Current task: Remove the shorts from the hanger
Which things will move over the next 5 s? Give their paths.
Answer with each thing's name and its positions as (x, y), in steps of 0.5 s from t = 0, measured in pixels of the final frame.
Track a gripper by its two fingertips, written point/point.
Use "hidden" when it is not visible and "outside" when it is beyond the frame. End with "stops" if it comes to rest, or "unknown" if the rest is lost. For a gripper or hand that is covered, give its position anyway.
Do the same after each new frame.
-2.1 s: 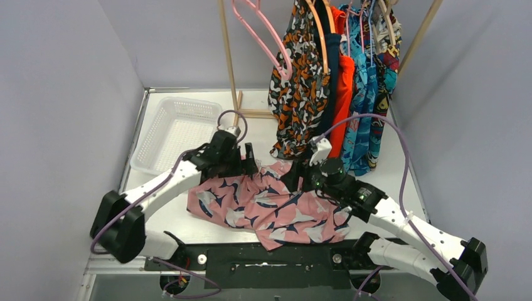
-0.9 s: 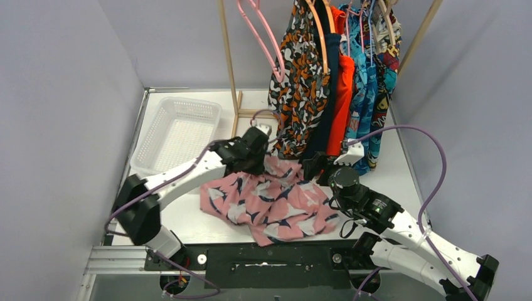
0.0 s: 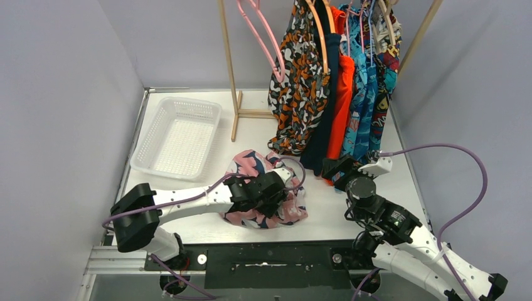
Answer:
pink patterned shorts: (263, 190) (264, 188) (265, 186) (257, 185) (255, 182) (258, 185) (258, 184) (260, 182) (250, 175) (228, 152) (201, 133)
robot's left gripper: (260, 197)/(271, 207) (252, 181)/(269, 191) (264, 194)/(272, 200) (259, 192)/(259, 192) (256, 184)/(257, 184) (253, 180)/(262, 186) (252, 171)/(270, 183) (256, 180)/(265, 185) (251, 182)/(251, 182) (226, 143)/(227, 143) (195, 124)/(196, 124)

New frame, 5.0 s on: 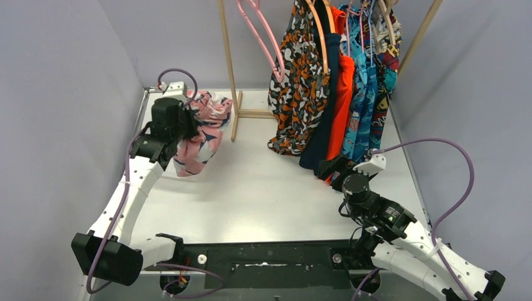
pink patterned shorts: (199, 131) (188, 136) (190, 159) (191, 158) (194, 157) (197, 157) (198, 156) (202, 158) (201, 146) stops
white plastic basket: (177, 138) (179, 138) (184, 148) (185, 161) (186, 160) (187, 159) (187, 159) (188, 160) (190, 151) (191, 147) (193, 146)
robot's left gripper: (193, 122)/(194, 122) (184, 125)/(185, 124) (194, 159)/(195, 159) (188, 150)/(189, 150) (199, 156)/(200, 155) (192, 153)/(203, 148) (180, 152)/(194, 145) (195, 176)/(200, 173) (196, 144)/(196, 144) (200, 163)/(201, 162) (181, 158)/(196, 149)
robot's right gripper: (322, 161)/(343, 170) (321, 162)/(342, 170) (321, 162)/(342, 170) (318, 162)/(339, 170) (322, 162)/(342, 171) (322, 163)/(343, 172) (322, 163)/(342, 172) (318, 164)/(339, 172) (320, 163)/(341, 172) (320, 164)/(341, 172) (319, 153)/(342, 158)

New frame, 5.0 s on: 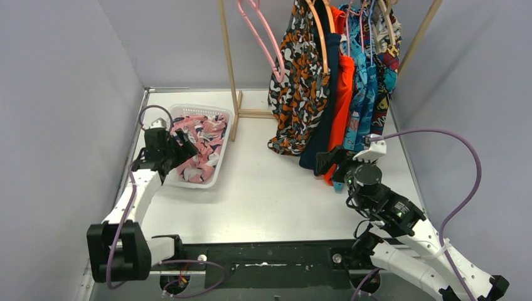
orange plastic hanger: (315, 32) (315, 32) (315, 32) (315, 32) (316, 32) (315, 29) (313, 27) (311, 25) (310, 24) (308, 22) (303, 24)
robot's right gripper: (319, 153)/(341, 157) (295, 130)/(320, 129) (308, 115)/(330, 117) (318, 90)/(332, 92) (319, 78)/(330, 79) (311, 71)/(321, 70) (316, 57)/(319, 57) (314, 49)/(320, 49) (312, 52)/(317, 52) (313, 50)/(315, 50) (304, 45)/(306, 45)

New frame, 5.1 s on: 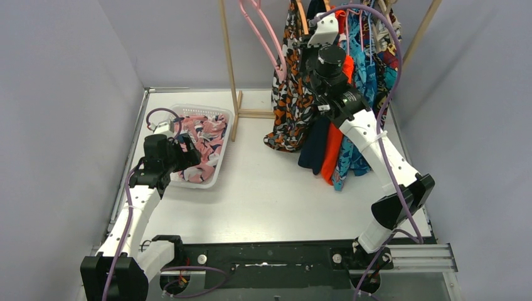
orange camouflage shorts: (292, 82) (293, 82) (297, 89) (298, 125) (293, 143) (282, 157) (279, 164) (279, 165) (277, 164) stops
orange plastic hanger: (302, 25) (308, 25) (307, 36) (301, 91) (293, 131) (280, 158) (274, 163) (272, 163) (269, 164) (265, 166) (264, 167)
robot's left gripper: (180, 159)/(199, 154) (180, 159)/(199, 154) (180, 159)/(199, 154) (180, 159)/(199, 154) (184, 159)/(202, 154) (213, 145)/(228, 144) (231, 152)/(244, 154) (239, 156)/(243, 157) (236, 156)/(236, 156) (215, 154)/(215, 154) (213, 157)/(213, 157)
robot's right gripper: (304, 45)/(307, 45) (308, 42)/(310, 42) (310, 60)/(313, 60) (313, 119)/(315, 118) (309, 159)/(310, 158) (302, 174)/(303, 172) (298, 174)/(299, 173) (298, 175)/(298, 174) (296, 176)/(297, 175) (295, 179)/(296, 177) (298, 181)/(298, 180)

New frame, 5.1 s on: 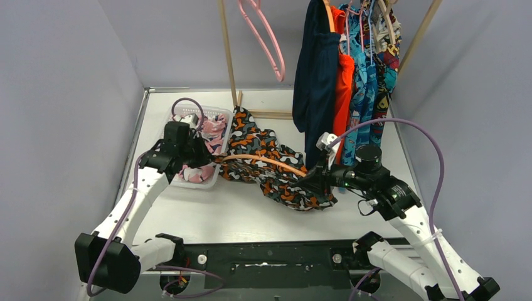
orange camouflage shorts: (273, 165) (273, 166) (274, 168) (274, 168) (274, 168) (274, 168) (272, 172) (270, 177) (269, 180) (269, 183) (269, 186)
orange plastic hanger: (264, 167) (267, 168) (268, 167) (269, 165) (269, 164) (269, 162) (270, 169) (271, 178) (273, 184) (276, 188) (279, 191)
robot's left gripper: (212, 158)/(212, 158) (215, 161)/(215, 161) (219, 163)/(219, 163) (219, 164)/(219, 164) (217, 163)/(217, 163) (219, 165)/(219, 165) (214, 152)/(214, 152) (226, 155)/(226, 155) (226, 155)/(226, 155) (224, 153)/(224, 153) (204, 153)/(204, 153)
robot's right gripper: (298, 181)/(299, 180) (303, 181)/(304, 179) (305, 182)/(306, 180) (307, 180)/(308, 179) (308, 177)/(309, 176) (309, 177)/(310, 176) (298, 174)/(299, 172) (285, 178)/(295, 170) (259, 160)/(272, 150) (261, 169)/(261, 169) (281, 167)/(282, 166)

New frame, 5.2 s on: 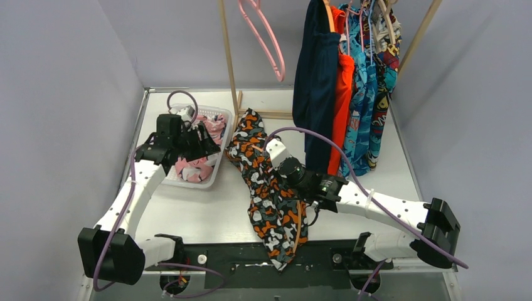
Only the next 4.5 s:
orange plastic hanger: (280, 193) (285, 191) (288, 189) (287, 184) (286, 179) (287, 178) (291, 179) (289, 178) stops
robot's left gripper: (207, 152)/(219, 149) (229, 145)/(244, 149) (234, 138)/(246, 152) (247, 158)/(247, 159) (227, 143)/(227, 143) (241, 150)/(244, 152) (229, 139)/(243, 143) (262, 151)/(271, 153) (271, 150)/(271, 150) (271, 149)/(271, 149)
robot's right gripper: (281, 166)/(282, 166) (283, 164)/(284, 163) (287, 167)/(288, 166) (290, 165)/(291, 165) (293, 161)/(294, 160) (300, 158)/(301, 157) (301, 155)/(302, 155) (300, 154)/(301, 153) (300, 156)/(301, 155) (293, 155)/(308, 147)

